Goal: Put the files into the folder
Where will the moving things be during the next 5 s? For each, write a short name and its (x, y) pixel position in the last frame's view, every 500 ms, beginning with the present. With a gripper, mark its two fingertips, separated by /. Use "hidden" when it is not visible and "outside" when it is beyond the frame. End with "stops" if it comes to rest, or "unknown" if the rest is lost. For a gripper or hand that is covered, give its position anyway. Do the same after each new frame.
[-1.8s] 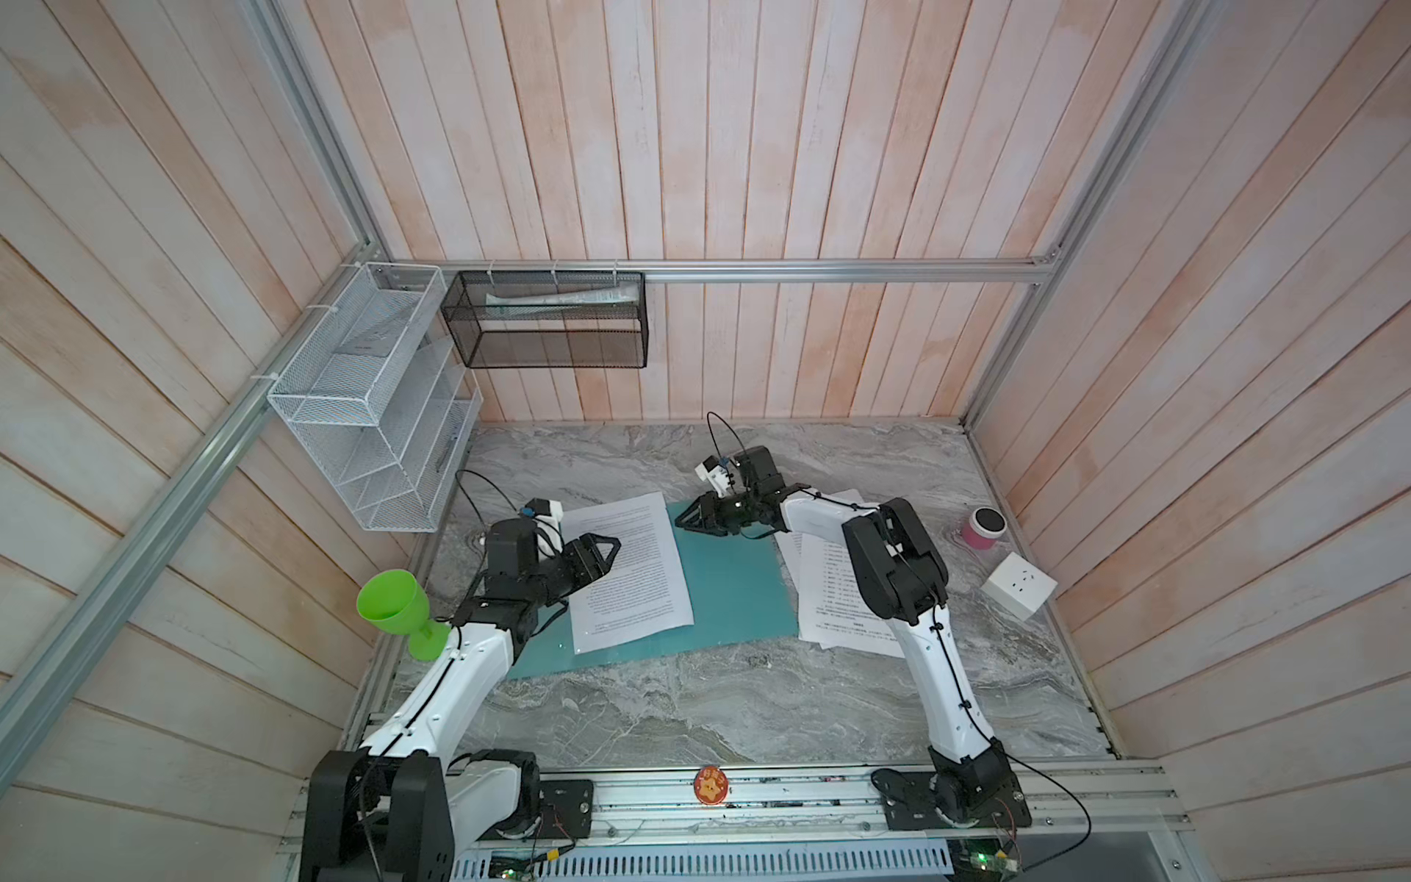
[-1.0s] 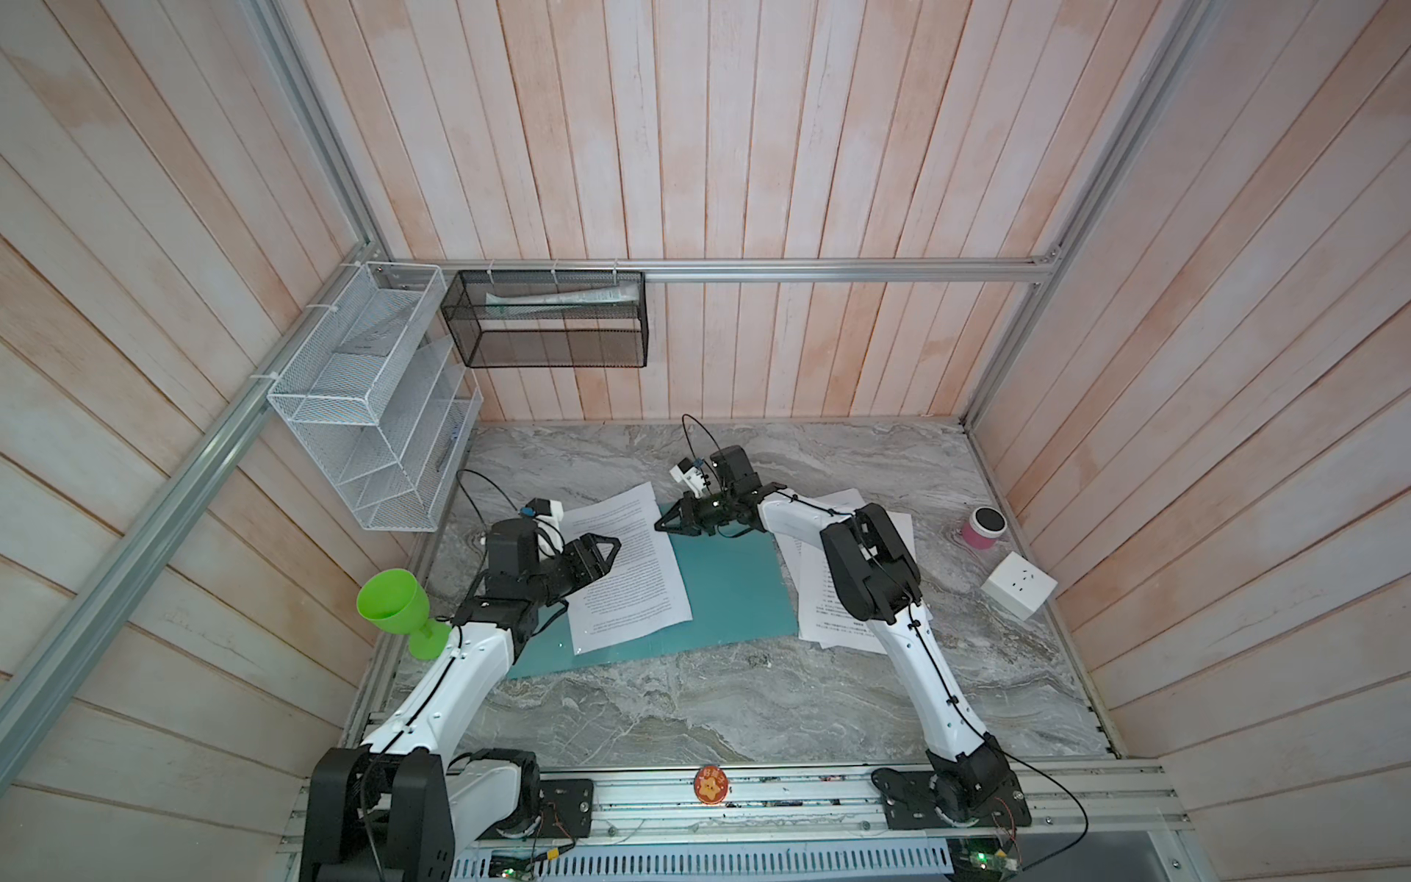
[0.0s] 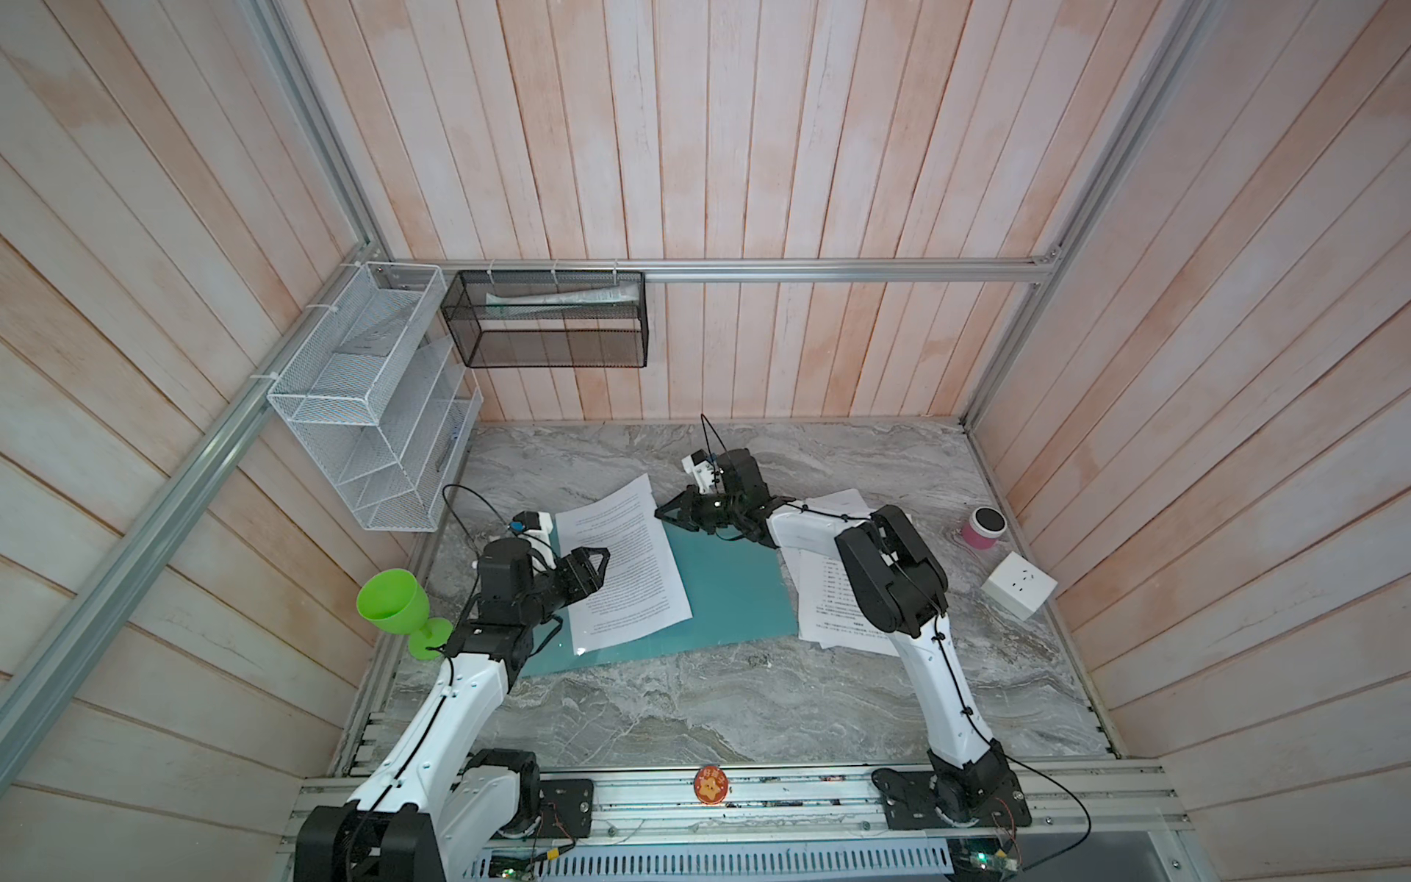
robot's left gripper: (580, 565)/(607, 553) (580, 568)/(607, 556) (581, 574)/(607, 561) (582, 576)/(608, 563) (582, 576)/(608, 562) (581, 577)/(607, 564) (581, 580)/(608, 566) (581, 587)/(607, 573) (580, 597)/(606, 583) (539, 579)/(577, 555) (507, 596)/(551, 569)
robot's right gripper: (654, 514)/(654, 514) (651, 521)/(651, 521) (649, 538)/(654, 540) (642, 545)/(646, 548) (640, 546)/(640, 546) (645, 540)/(645, 541) (664, 545)/(665, 545) (661, 548)/(662, 549) (643, 545)/(643, 545) (675, 546)/(687, 558) (681, 539)/(699, 546)

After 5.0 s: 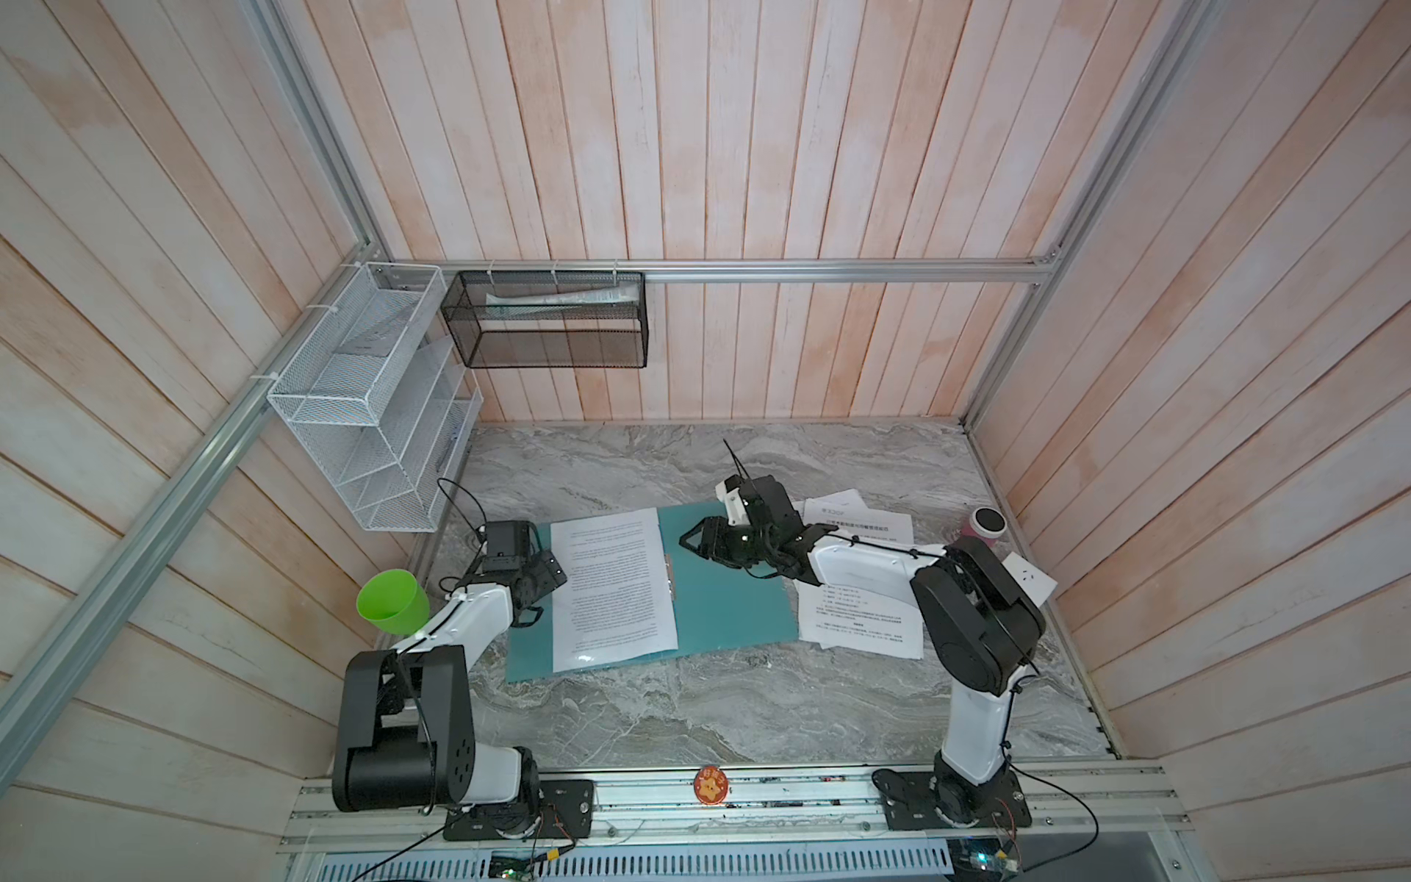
printed white paper sheet: (611, 589) (614, 588) (624, 585) (629, 584) (631, 584) (631, 584) (631, 584) (633, 584) (630, 579) (628, 570) (633, 567)
robot's left gripper: (506, 598)/(549, 570) (509, 600)/(549, 572) (526, 586)/(562, 560) stops
robot's right gripper: (680, 541)/(698, 548) (671, 567)/(688, 572) (670, 569)/(685, 573) (679, 593)/(694, 597) (684, 620)/(692, 622) (681, 633)/(686, 634) (685, 623)/(698, 627) (672, 613)/(681, 617) (665, 608)/(665, 608) (661, 583)/(661, 584) (660, 585)/(660, 585)

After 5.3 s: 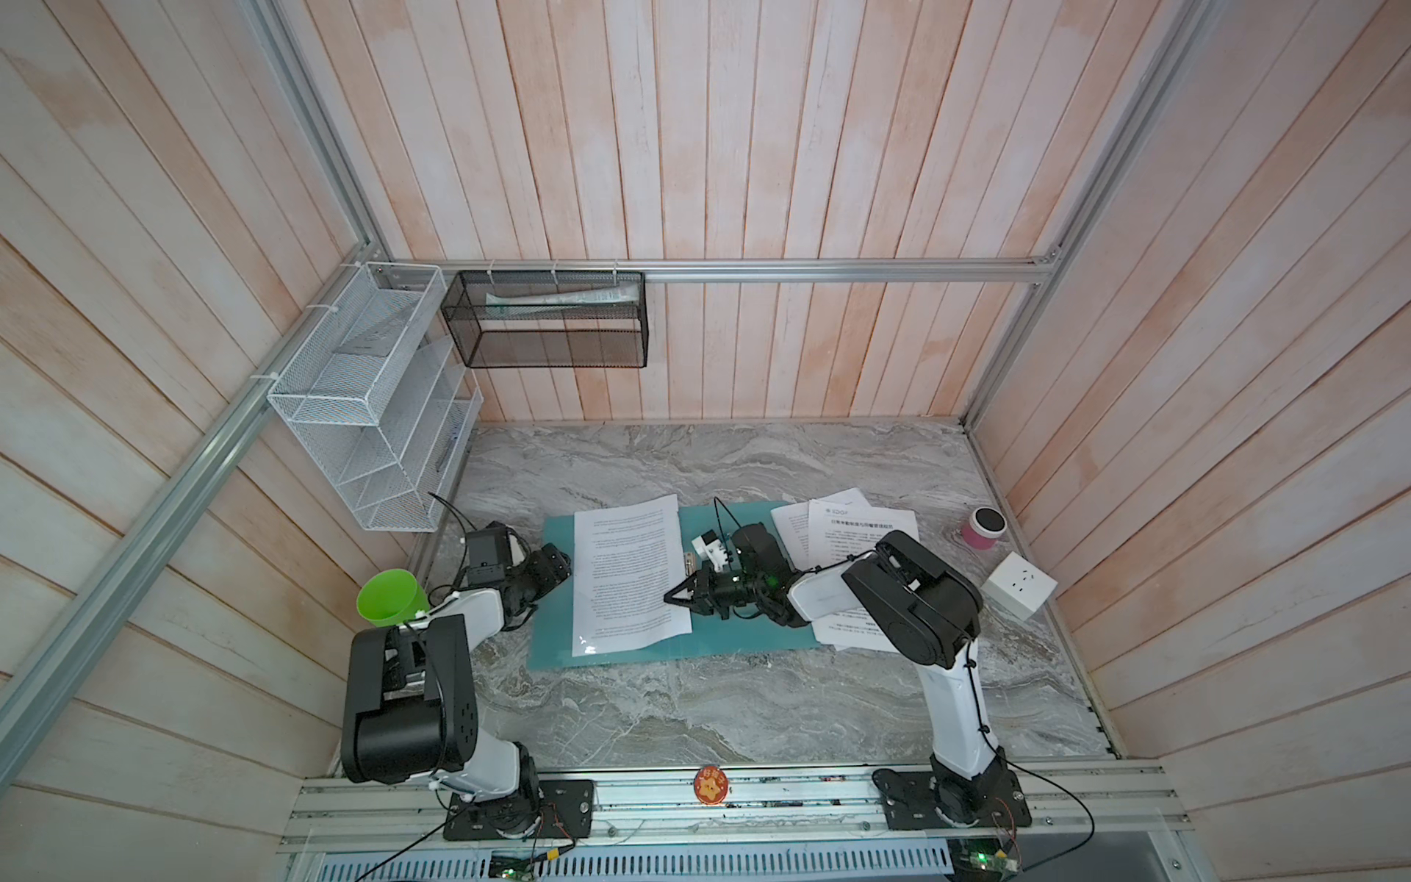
robot's right gripper: (665, 599)/(665, 599) (659, 605)/(660, 605) (659, 609)/(659, 609) (650, 618)/(650, 618) (667, 595)/(677, 603) (680, 521)/(691, 526) (660, 531)/(670, 537) (650, 538)/(656, 544) (646, 536)/(646, 537) (661, 513)/(661, 514) (659, 519)/(659, 520)

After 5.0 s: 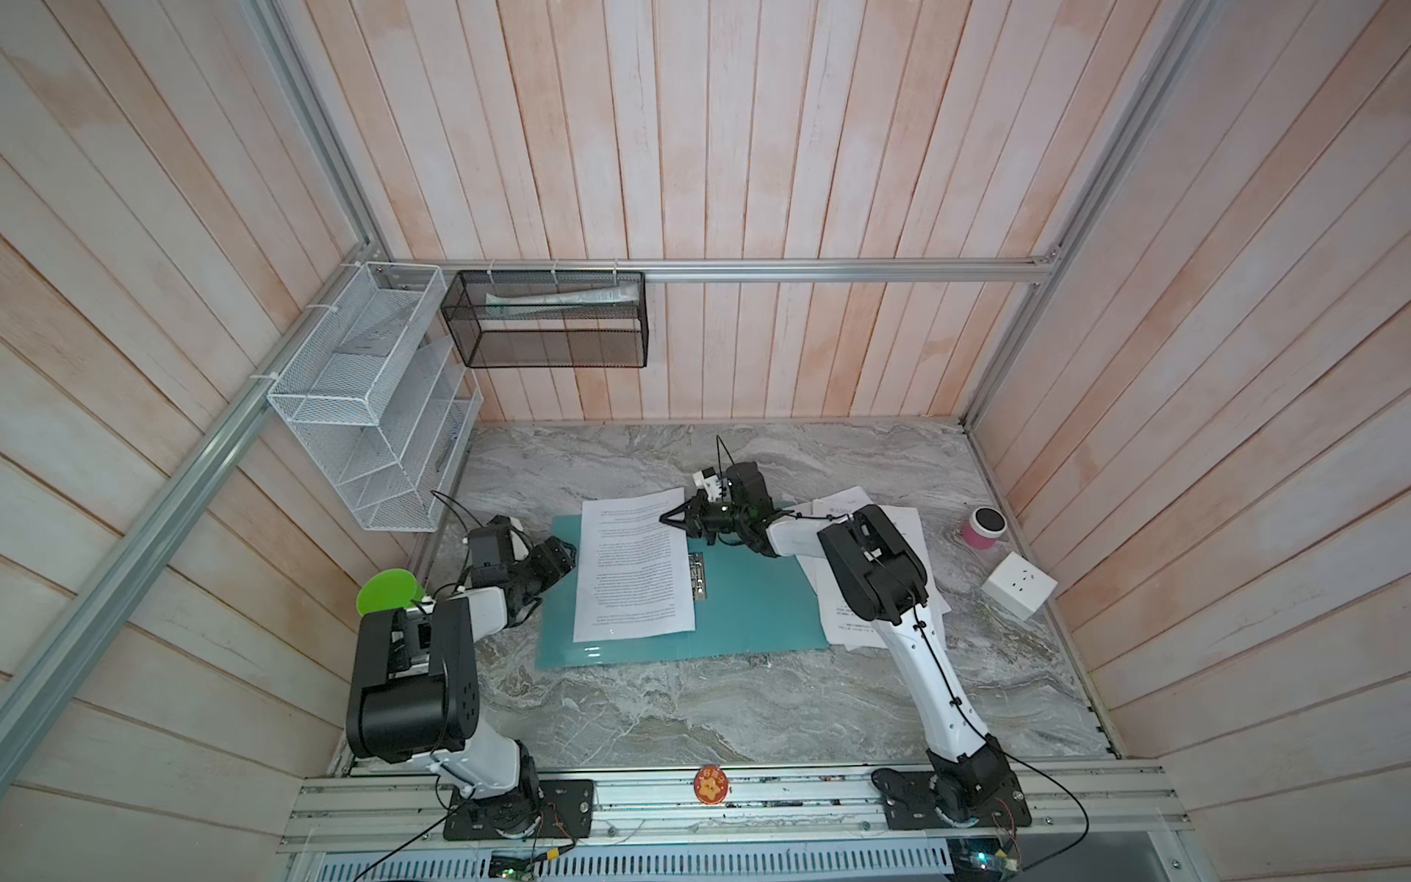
printed white paper sheet: (635, 567) (620, 573) (633, 558) (617, 570) (614, 572) stops
robot's right gripper: (659, 519)/(659, 520) (645, 524)/(646, 524) (662, 512)/(662, 512) (638, 523)/(638, 523) (661, 516)/(661, 516) (644, 529)/(645, 529) (644, 528)/(644, 528) (637, 529)/(638, 530) (647, 517)/(648, 517) (627, 522)/(627, 522) (635, 542)/(635, 542)

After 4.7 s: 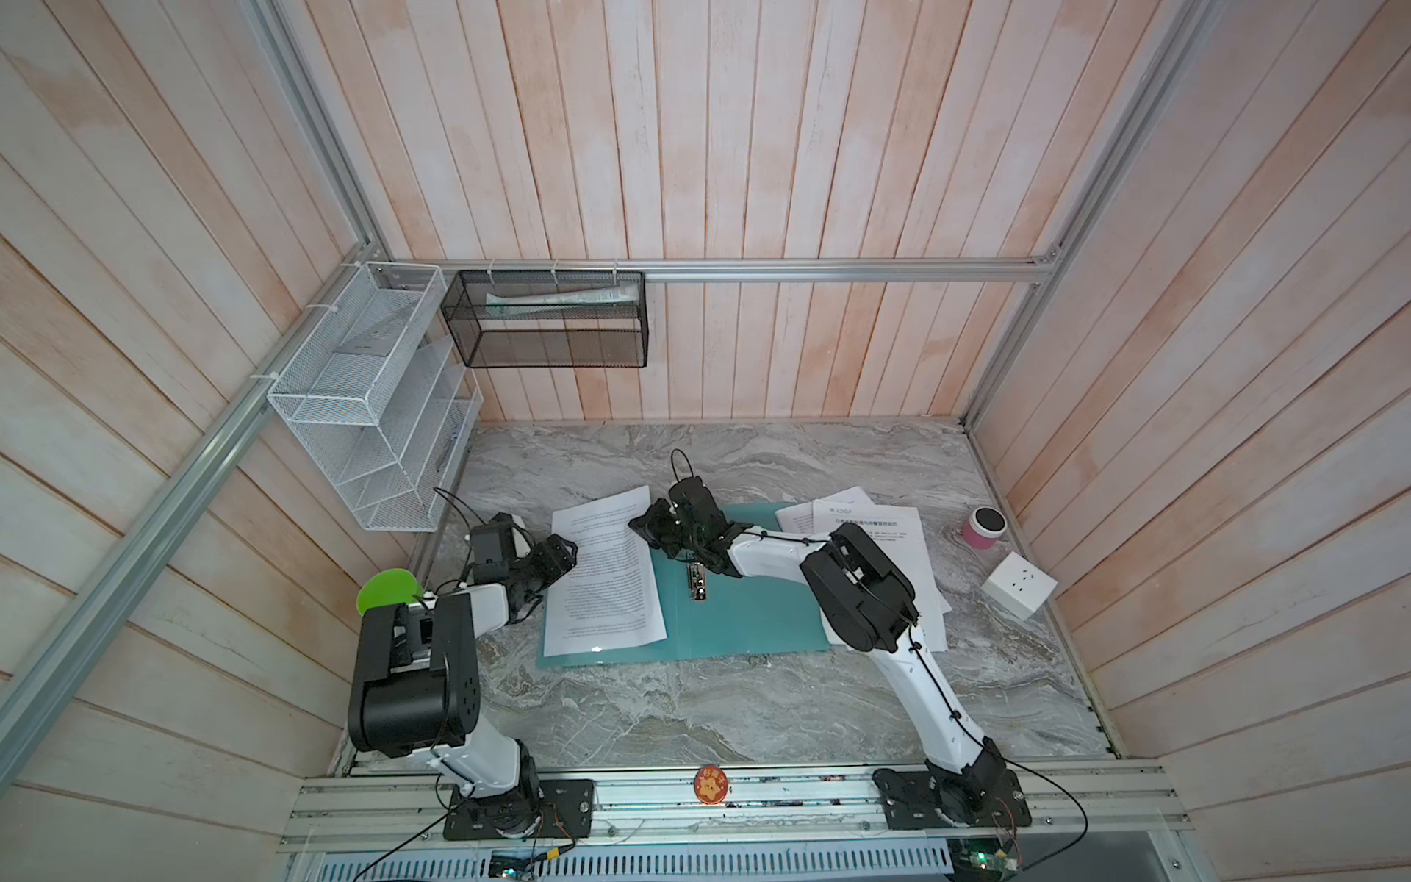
robot's right gripper: (629, 523)/(629, 523) (636, 542)/(636, 543) (641, 534)/(641, 535) (637, 524)/(637, 524) (634, 541)/(636, 542) (638, 552)/(638, 552) (647, 558)/(648, 558) (645, 560)/(646, 560) (647, 576)/(647, 576) (648, 554)/(665, 559) (707, 571)/(723, 574)

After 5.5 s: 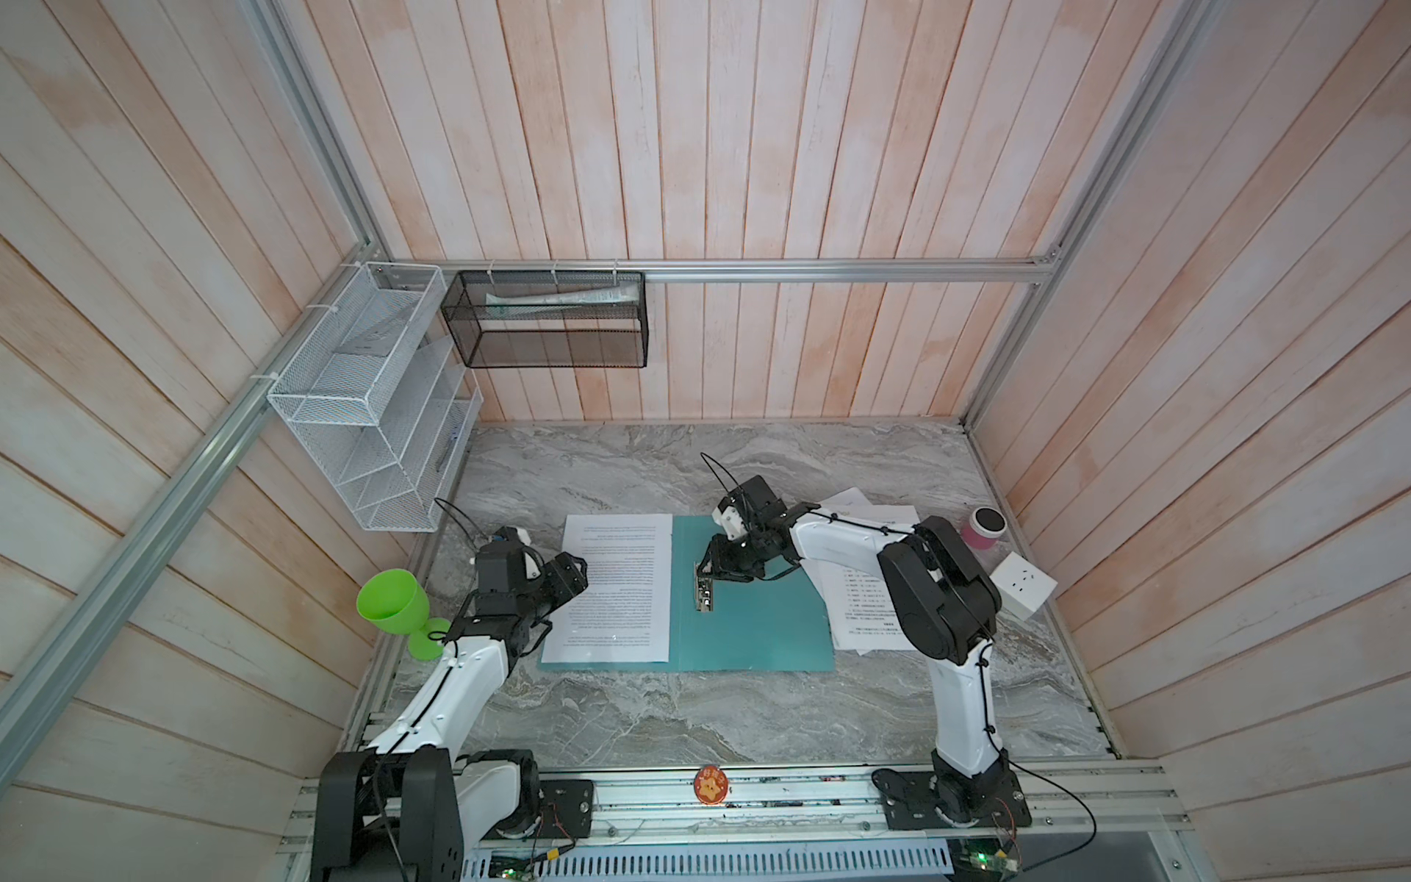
robot's left gripper: (551, 585)/(584, 563) (559, 593)/(592, 571) (612, 597)/(647, 587) (632, 610)/(656, 604) (634, 625)/(652, 620) (636, 625)/(653, 620) (637, 625)/(653, 620) (645, 617)/(659, 612) (645, 617)/(659, 612) (644, 617)/(659, 611) (633, 586)/(670, 578)
robot's right gripper: (698, 574)/(712, 576) (695, 570)/(709, 572) (696, 566)/(709, 567) (701, 595)/(705, 596) (695, 600)/(699, 600) (693, 602)/(697, 603) (692, 602)/(693, 602) (697, 602)/(698, 602) (694, 579)/(694, 579) (702, 567)/(707, 570) (744, 549)/(752, 552)

